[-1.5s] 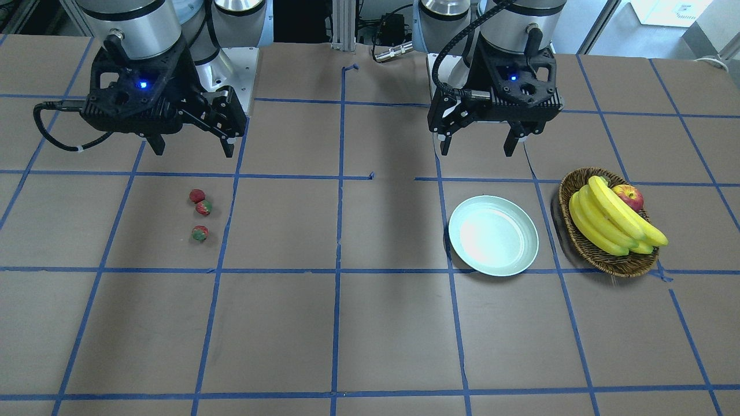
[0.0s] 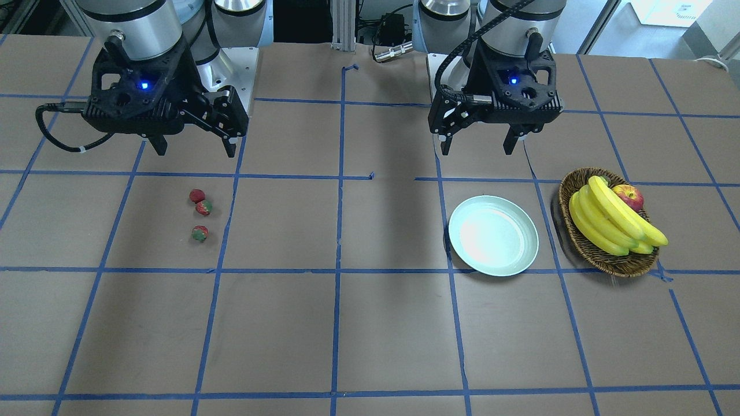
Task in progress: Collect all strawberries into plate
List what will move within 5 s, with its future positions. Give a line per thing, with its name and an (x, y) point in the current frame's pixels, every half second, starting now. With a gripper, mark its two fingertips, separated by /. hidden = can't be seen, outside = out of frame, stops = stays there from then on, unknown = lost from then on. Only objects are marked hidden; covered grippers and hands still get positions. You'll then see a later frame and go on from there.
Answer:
red strawberry: (200, 233) (200, 233) (200, 233) (200, 233) (200, 233) (200, 233) (200, 233) (200, 233) (200, 233) (228, 238) (261, 243)
robot's right gripper: (231, 153)/(168, 151) (227, 158)/(165, 156) (208, 191)/(152, 189) (218, 218)/(172, 220) (224, 220)/(182, 222) (221, 227)/(179, 228) (222, 230)/(183, 231) (219, 235)/(186, 235) (211, 236)/(195, 236) (214, 244)/(199, 245) (284, 249)/(269, 249)

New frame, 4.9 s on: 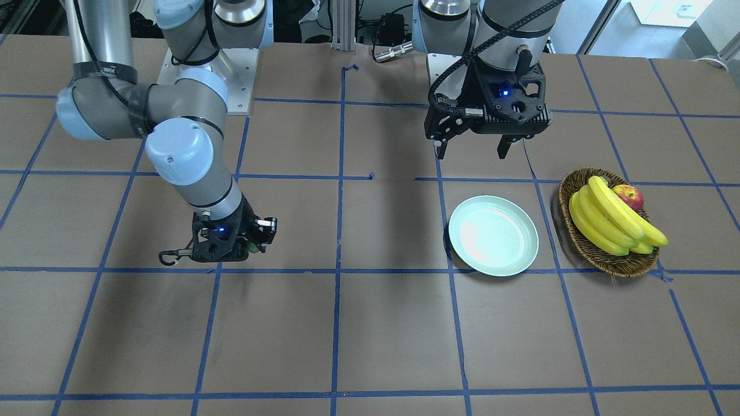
red strawberry: (252, 243) (293, 244) (333, 245) (366, 247) stops
robot's right gripper: (263, 248)/(249, 249) (348, 245)/(334, 245) (363, 246)/(350, 245) (365, 243)/(331, 241) (297, 221)/(252, 220) (239, 203)/(196, 206) (228, 198)/(188, 203) (230, 201)/(192, 207) (228, 203)/(194, 209) (222, 206)/(202, 209) (221, 214)/(206, 216)

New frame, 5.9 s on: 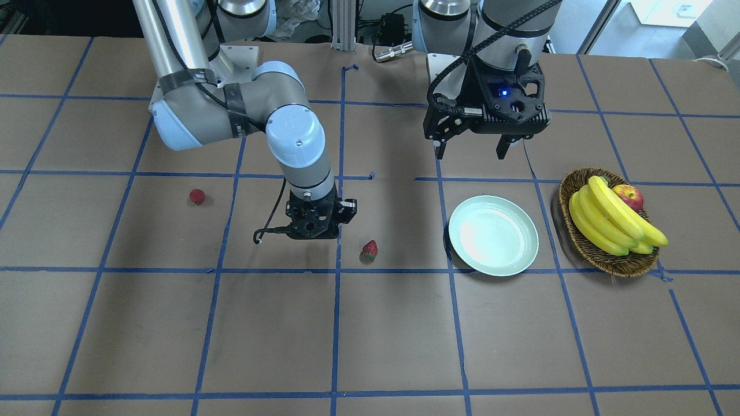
robot's right gripper: (335, 227)/(320, 227) (374, 219)/(360, 219) (382, 212)/(364, 212) (379, 210)/(339, 209) (306, 192)/(261, 190) (230, 179)/(184, 182) (207, 180)/(166, 183) (215, 187)/(176, 192) (215, 195)/(179, 199) (207, 196)/(191, 198) (215, 204)/(201, 206)

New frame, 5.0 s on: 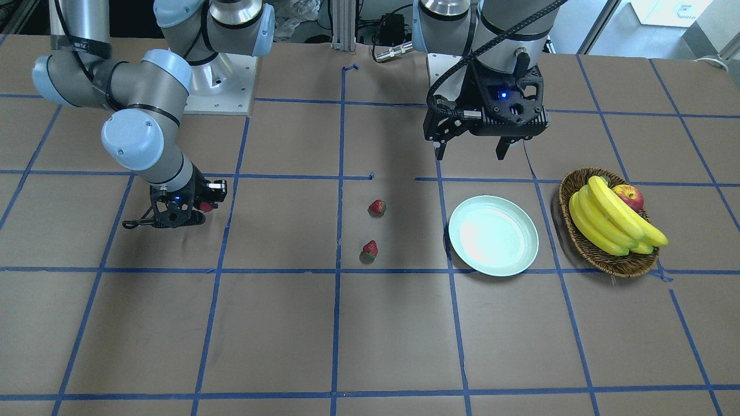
red strawberry: (205, 206) (281, 218) (337, 226) (350, 225) (363, 224) (372, 223) stops
robot's left gripper: (496, 156)/(441, 157) (496, 156)/(441, 157) (497, 155)/(442, 156) (496, 155)/(442, 156) (496, 156)/(441, 157) (497, 156)/(442, 156) (495, 158)/(441, 158) (488, 162)/(434, 162) (441, 177)/(394, 178) (412, 184)/(370, 185) (401, 201)/(364, 197)
robot's right gripper: (217, 205)/(203, 206) (286, 216)/(272, 216) (353, 226)/(339, 225) (363, 222)/(348, 221) (371, 218)/(332, 216) (299, 196)/(252, 193) (200, 150)/(141, 145) (178, 146)/(116, 139) (171, 157)/(107, 150) (172, 163)/(110, 156) (173, 164)/(111, 157)

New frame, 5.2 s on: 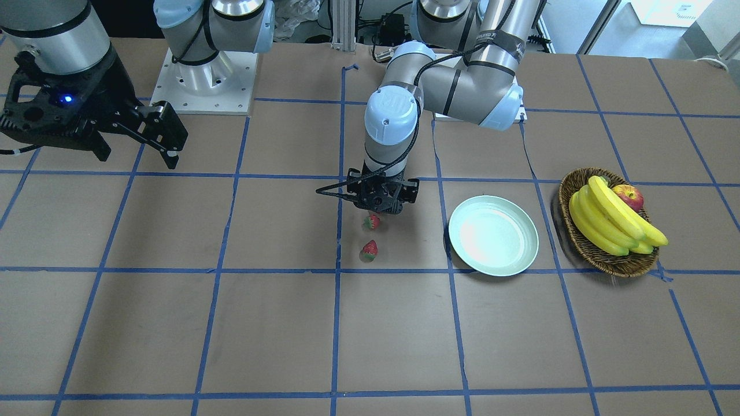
robot's left gripper: (398, 205)/(363, 200) (395, 209)/(364, 202) (393, 206)/(368, 201) (387, 206)/(374, 203) (394, 207)/(381, 203) (445, 202)/(431, 200) (487, 206)/(473, 203) (493, 215)/(474, 212) (479, 221)/(440, 218) (407, 225)/(370, 225) (387, 228)/(356, 229)

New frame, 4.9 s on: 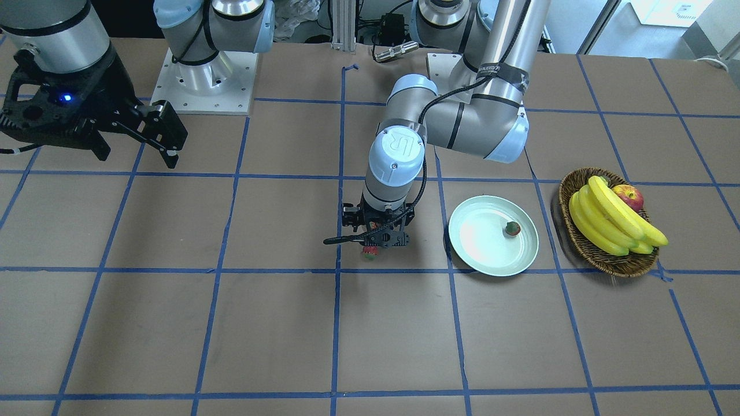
red strawberry: (372, 223) hidden hidden hidden hidden hidden hidden (483, 211) stops
robot's left gripper: (389, 228)/(356, 229) (382, 228)/(359, 228) (379, 224)/(366, 224) (403, 220)/(389, 219) (476, 221)/(462, 219) (494, 222)/(474, 218) (470, 238)/(430, 235) (409, 250)/(368, 250) (387, 252)/(350, 254) (376, 253)/(358, 254) (405, 244)/(391, 244)

